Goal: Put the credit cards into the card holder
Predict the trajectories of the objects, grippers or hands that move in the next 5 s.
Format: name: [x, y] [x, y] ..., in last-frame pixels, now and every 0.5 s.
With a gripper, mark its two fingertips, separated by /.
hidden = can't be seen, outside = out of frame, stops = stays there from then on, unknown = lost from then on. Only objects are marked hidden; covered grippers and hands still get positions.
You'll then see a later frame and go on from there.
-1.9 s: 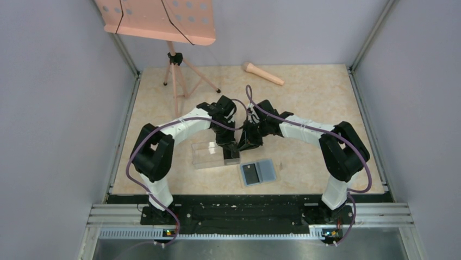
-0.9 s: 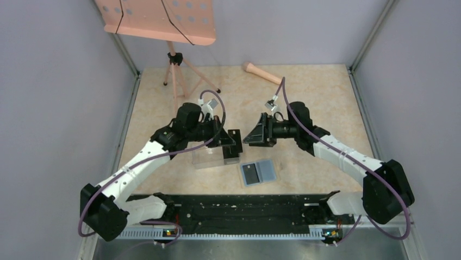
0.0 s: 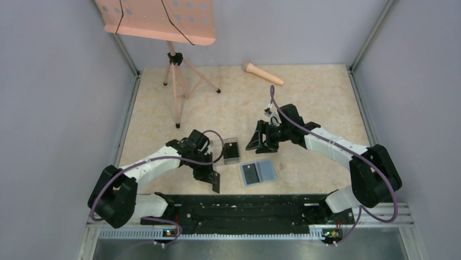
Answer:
black credit card: [216, 182] [223, 167] [229, 164] [235, 162] [241, 162] [243, 163] [245, 164] [246, 169] [247, 173] stops
blue card holder: [258, 172] [258, 172] [257, 173] [254, 174] [249, 173] stops
clear plastic box: [215, 152] [216, 146] [218, 139] [219, 134] stops
black credit card: [230, 150] [232, 145] [233, 138] [233, 133] stops
robot's left gripper: [216, 183]/[216, 183] [222, 167]/[222, 167] [231, 153]/[231, 153] [234, 163]/[234, 163] [241, 163]/[241, 163] [244, 165]/[244, 165] [245, 165]/[245, 165] [247, 169]/[247, 169] [248, 174]/[248, 174] [251, 175]/[251, 175] [246, 177]/[254, 175]
robot's right gripper: [247, 148]/[256, 151] [261, 145]/[271, 150] [272, 164]/[283, 169] [265, 174]/[274, 177] [264, 173]/[271, 176] stops

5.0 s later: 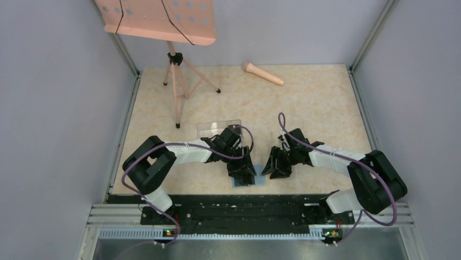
black credit card: [249, 175] [253, 174] [256, 173] [257, 173] [258, 172] stops
robot's left gripper: [245, 177]/[255, 174] [249, 175]/[260, 173] [254, 174]/[266, 170] [247, 176]/[260, 174] [249, 177]/[259, 175] [255, 174]/[263, 173] [253, 165]/[265, 164] [235, 154]/[247, 150] [214, 162]/[225, 155] [224, 173]/[234, 167] [231, 171]/[242, 166]
robot's right gripper: [263, 174]/[270, 177] [263, 174]/[269, 177] [263, 175]/[269, 177] [264, 174]/[269, 177] [266, 173]/[272, 176] [265, 177]/[270, 179] [264, 176]/[270, 178] [262, 169]/[268, 172] [251, 166]/[256, 167] [253, 170]/[253, 171] [253, 171]/[253, 171]

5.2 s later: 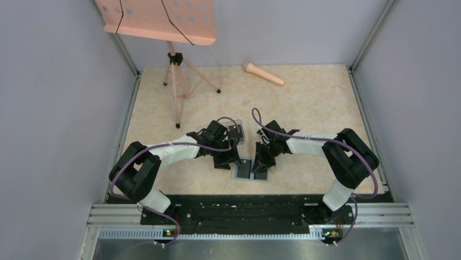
robot's left gripper: [230, 168]/[242, 165] [234, 170]/[242, 168] [235, 168]/[245, 166] [236, 171]/[243, 170] [239, 171]/[242, 171] [240, 169]/[243, 170] [245, 168]/[247, 168] [245, 166]/[247, 167] [241, 171]/[243, 171] [244, 170]/[246, 170] [248, 168]/[251, 168]

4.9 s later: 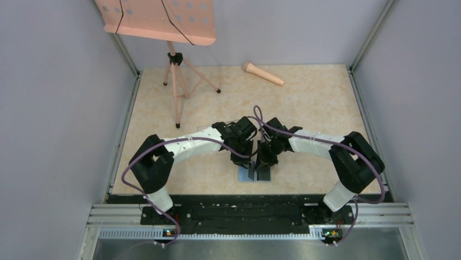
clear plastic box: [220, 134] [220, 134] [220, 134] [220, 134] [221, 135] [217, 136] [211, 138] stops
black credit card: hidden hidden hidden hidden [235, 132] [231, 133] [226, 137] stops
robot's left gripper: [248, 168]/[250, 168] [253, 166]/[257, 167] [259, 168]/[265, 168] [261, 154]/[269, 154] [224, 136]/[230, 132] [222, 139]/[226, 136] [223, 139]/[225, 138] [222, 141]/[225, 140] [219, 143]/[224, 142] stops
robot's right gripper: [255, 170]/[256, 170] [260, 161]/[261, 162] [268, 154]/[269, 155] [264, 149]/[266, 150] [247, 132]/[252, 133] [239, 132]/[241, 132] [233, 138]/[234, 139] stops

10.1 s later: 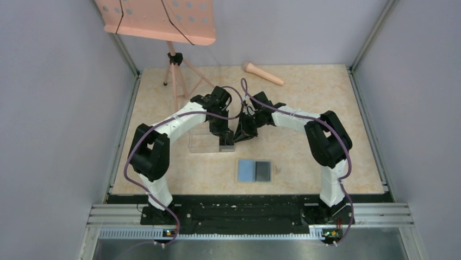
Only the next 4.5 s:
black credit card: [227, 137] [226, 138] [221, 139] [220, 139] [218, 139] [215, 139] stops
robot's left gripper: [226, 137]/[227, 137] [232, 136]/[233, 136] [227, 139]/[233, 138] [221, 139]/[229, 136] [225, 142]/[232, 139] [228, 139]/[235, 134] stops

